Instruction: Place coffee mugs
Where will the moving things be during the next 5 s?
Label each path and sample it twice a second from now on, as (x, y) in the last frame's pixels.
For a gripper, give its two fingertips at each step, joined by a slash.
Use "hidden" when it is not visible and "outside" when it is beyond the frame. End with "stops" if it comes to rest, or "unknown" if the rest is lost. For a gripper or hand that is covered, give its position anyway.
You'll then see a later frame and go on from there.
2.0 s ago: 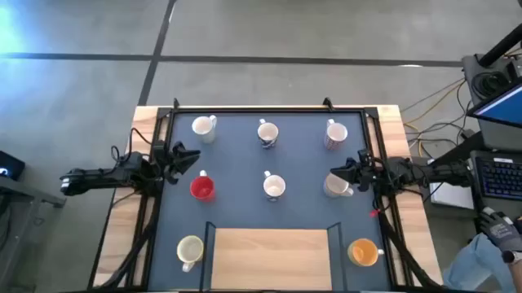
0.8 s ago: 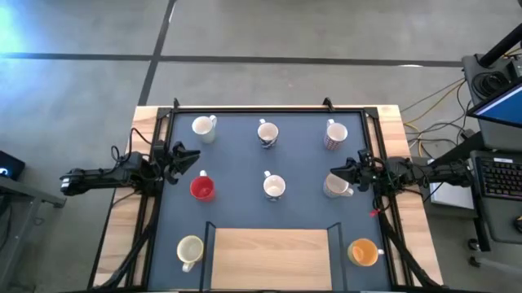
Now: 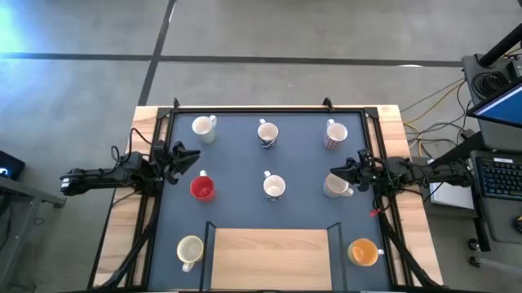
robot's right gripper: (329, 173)/(329, 171) (329, 173)/(329, 171) (329, 173)/(329, 171) (332, 170)/(331, 168) (327, 159)/(328, 157) (333, 151)/(339, 147) (329, 142)/(337, 138) (326, 134)/(334, 131) (321, 133)/(329, 130) (321, 138)/(321, 138) (320, 149)/(320, 149)

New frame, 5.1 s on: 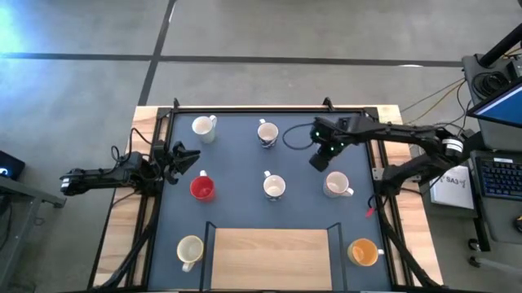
white mug with red pattern: hidden hidden (312, 202) (315, 227) (315, 243) (315, 248) (314, 249) (314, 249) (314, 249) hidden hidden
robot's right gripper: (319, 153)/(319, 153) (307, 175)/(307, 175) (311, 218)/(311, 218) (313, 242)/(313, 241) (314, 259)/(314, 259) (314, 267)/(313, 264) (310, 258)/(309, 253) (307, 239)/(305, 230) (307, 241)/(304, 232) (309, 242)/(309, 241) (315, 256)/(315, 256)

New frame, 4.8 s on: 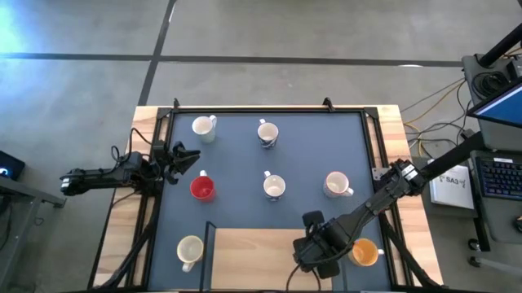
white mug with pink rim: (337, 185) (337, 185) (337, 185) (337, 185) (337, 185) (337, 185) (337, 185) (337, 185) (333, 188) (324, 197) (318, 210)
robot's right gripper: (313, 248)/(313, 248) (318, 263)/(318, 263) (318, 267)/(317, 265) (318, 267)/(318, 265) (316, 259)/(315, 257) (312, 216)/(312, 213) (314, 190)/(315, 188) (321, 186)/(327, 180) (321, 189)/(325, 186) (315, 193)/(315, 193) (316, 214)/(316, 214)

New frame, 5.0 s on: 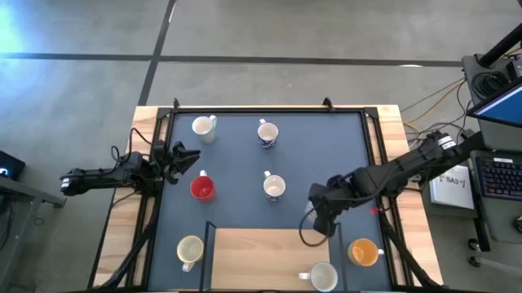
white mug with pink rim: (318, 210) (315, 216) (313, 234) (317, 240) (320, 244) (321, 245) (321, 246) (321, 246) hidden (321, 246) (321, 246)
robot's right gripper: (316, 214)/(316, 214) (314, 229)/(314, 229) (315, 250)/(315, 250) (322, 258)/(322, 258) (323, 259)/(322, 257) (325, 259)/(323, 254) (325, 261)/(324, 257) (320, 248)/(318, 244) (290, 220)/(290, 211) (269, 197)/(270, 190) (268, 196)/(269, 190)

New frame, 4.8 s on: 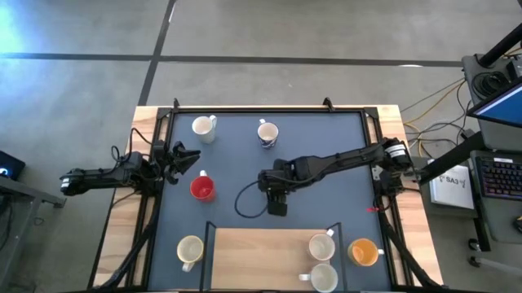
white mug with dark rim: hidden hidden (281, 190) (284, 209) (290, 235) (295, 250) (294, 257) (291, 263) (291, 259) (293, 252) (293, 254)
robot's right gripper: (268, 196)/(269, 189) (270, 197)/(272, 191) (274, 198)/(274, 198) (278, 221)/(278, 221) (292, 255)/(291, 254) (297, 270)/(296, 269) (295, 279)/(295, 277) (293, 283)/(293, 282) (291, 274)/(291, 273) stops

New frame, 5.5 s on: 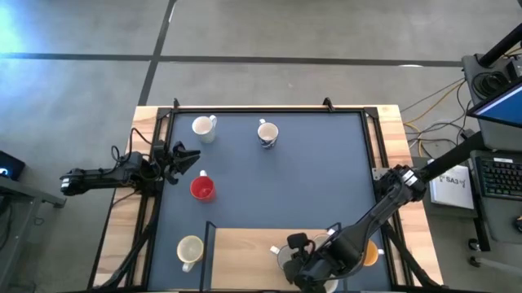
white mug with dark rim: (290, 258) (290, 258) (290, 256) (292, 262) (295, 269) (295, 275) stops
robot's right gripper: (293, 280)/(291, 273) (285, 253)/(284, 247) (286, 246)/(285, 240) (289, 250)/(289, 249) (290, 259)/(290, 259) (291, 264)/(290, 263) (290, 268)/(289, 265) (289, 264)/(288, 261) (297, 247)/(297, 244) (303, 221)/(302, 218) (326, 203)/(326, 201)

